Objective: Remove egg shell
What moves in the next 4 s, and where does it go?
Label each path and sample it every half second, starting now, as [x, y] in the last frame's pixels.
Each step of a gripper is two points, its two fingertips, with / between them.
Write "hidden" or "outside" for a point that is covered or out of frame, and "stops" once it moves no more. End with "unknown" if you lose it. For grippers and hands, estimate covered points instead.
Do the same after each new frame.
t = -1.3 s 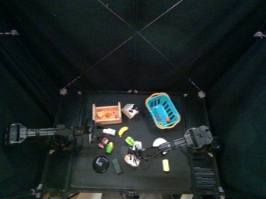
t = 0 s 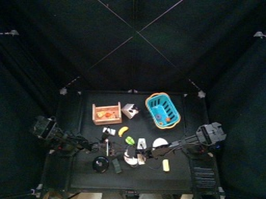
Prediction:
robot's left gripper: [123, 147]/[123, 151] [128, 150]/[128, 154] [131, 151]/[132, 155] [131, 149]/[132, 153] stops

